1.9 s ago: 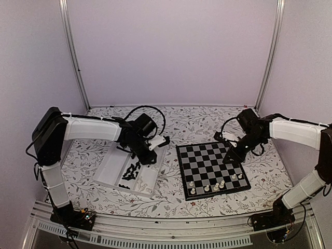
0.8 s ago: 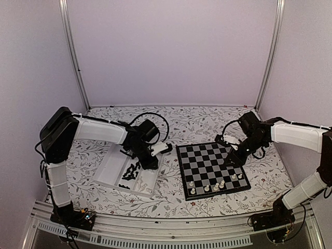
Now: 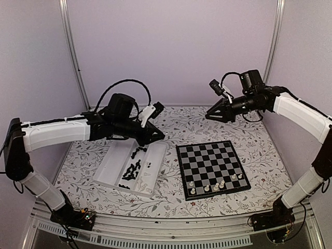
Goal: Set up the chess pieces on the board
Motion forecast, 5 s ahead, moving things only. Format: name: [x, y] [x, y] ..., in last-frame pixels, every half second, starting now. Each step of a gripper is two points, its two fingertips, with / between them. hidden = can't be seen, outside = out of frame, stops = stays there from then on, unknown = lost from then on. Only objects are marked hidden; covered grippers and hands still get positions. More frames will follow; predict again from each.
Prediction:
white chess piece: [165, 137] [182, 129] [186, 133] [186, 133] [186, 133] [186, 133] [206, 152] [221, 173] [228, 181] stops
robot's left gripper: [162, 135]/[164, 137] [179, 131]/[180, 132] [184, 134]/[185, 135] [184, 133]/[185, 134] [184, 133]/[186, 134] [183, 133]/[186, 136] [160, 122]/[165, 127] [157, 127]/[162, 131] [157, 127]/[162, 132] [157, 128]/[162, 132] [156, 130]/[161, 135]
robot's right gripper: [206, 117]/[208, 114] [186, 128]/[186, 125] [185, 129]/[185, 127] [186, 132]/[186, 129] [186, 133]/[186, 132] [187, 133]/[187, 133] [207, 150]/[207, 149] [222, 172]/[222, 171] [229, 181]/[229, 179] [229, 179]/[229, 178] [227, 179]/[228, 174]

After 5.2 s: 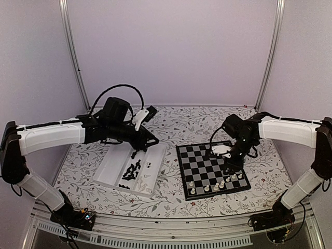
robot's left gripper: [154, 138]/[158, 142] [146, 160]/[151, 162] [148, 166]/[154, 166] [148, 168]/[154, 168] [148, 163]/[154, 163] [149, 162]/[155, 162] [149, 159]/[154, 159] [152, 153]/[158, 153] [151, 153]/[156, 153] [147, 154]/[153, 154] [149, 154]/[154, 155]
robot's right gripper: [225, 173]/[226, 168] [226, 157]/[229, 152] [225, 155]/[228, 151] [225, 157]/[227, 153] stops

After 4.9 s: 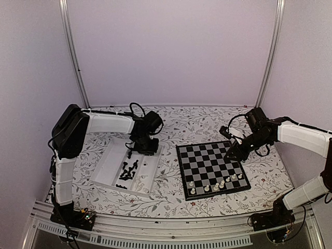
white chess pawn: [148, 157] [148, 157] [148, 157] hidden hidden [189, 149] hidden hidden [219, 164] [220, 169] [220, 174]
robot's left gripper: [149, 154]/[153, 155] [148, 155]/[155, 156] [149, 157]/[152, 157] [147, 155]/[150, 156] [162, 150]/[164, 152] [187, 150]/[188, 153] [191, 150]/[193, 153] [178, 140]/[188, 153] [152, 121]/[174, 133] [149, 124]/[170, 130] [146, 126]/[168, 131]
robot's right gripper: [225, 158]/[227, 154] [225, 159]/[228, 155] [225, 159]/[228, 155] [223, 141]/[226, 137] [209, 126]/[211, 124] [192, 147]/[192, 146] [192, 149]/[191, 149] [192, 150]/[192, 149] [215, 158]/[215, 158] [222, 168]/[222, 167] [220, 175]/[220, 174]

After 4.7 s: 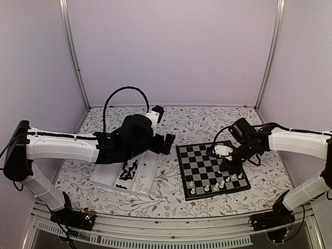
white chess pawn: [220, 172] [220, 175] [221, 178] stops
robot's left gripper: [153, 128]/[174, 136] [143, 126]/[166, 131] [144, 127]/[166, 132] [141, 141]/[157, 146] [139, 164]/[147, 168] [140, 170]/[145, 175] [142, 174]/[145, 177] [141, 176]/[144, 179] [141, 177]/[143, 179] [165, 148]/[166, 150] [183, 146]/[184, 148]
robot's right gripper: [220, 170]/[220, 169] [220, 177]/[220, 176] [220, 180]/[221, 177] [217, 169]/[217, 164] [219, 157]/[221, 152] [220, 157]/[221, 153] [220, 158]/[221, 153] [220, 158]/[221, 154] [219, 157]/[221, 152] [206, 132]/[208, 127] [196, 145]/[195, 144]

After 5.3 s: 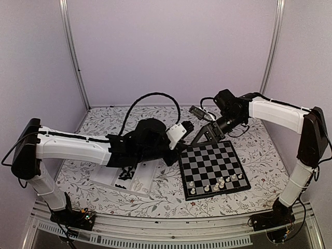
white chess pawn: [188, 145] hidden hidden [192, 144] [192, 145] [191, 144] [191, 144] hidden hidden [198, 151] [203, 172]
robot's left gripper: [185, 144]/[187, 147] [190, 142]/[192, 145] [190, 142]/[192, 145] [191, 142]/[193, 145] [190, 147]/[192, 149] [189, 144]/[191, 146] [189, 143]/[191, 146] [188, 144]/[190, 147] [184, 141]/[190, 149] [148, 130]/[160, 140] [132, 123]/[145, 130]
robot's right gripper: [193, 146]/[192, 145] [192, 146]/[192, 146] [193, 145]/[192, 145] [193, 145]/[193, 145] [195, 138]/[195, 139] [193, 141]/[193, 141] [192, 142]/[192, 143] [191, 145]/[191, 145] [191, 145]/[191, 144] [200, 145]/[200, 145] [206, 171]/[206, 170]

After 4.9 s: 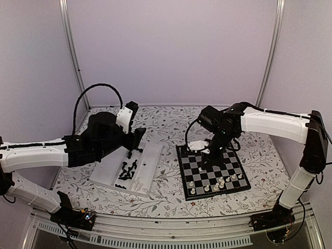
white chess pawn: [201, 169] [211, 179] [213, 180] stops
robot's left gripper: [132, 123]/[145, 130] [131, 125]/[144, 132] [131, 126]/[144, 132] [132, 126]/[144, 133] [136, 142]/[144, 146] [143, 155]/[150, 156] [140, 161]/[149, 162] [140, 163]/[147, 164] [140, 163]/[147, 164] [143, 163]/[146, 163] [152, 149]/[154, 151]
robot's right gripper: [203, 168]/[203, 167] [213, 178]/[213, 177] [215, 181]/[215, 180] [214, 181]/[213, 179] [206, 171]/[207, 166] [217, 153]/[219, 149] [217, 154]/[219, 150] [217, 154]/[218, 150] [217, 154]/[218, 150] [217, 154]/[218, 150] [209, 130]/[211, 127]

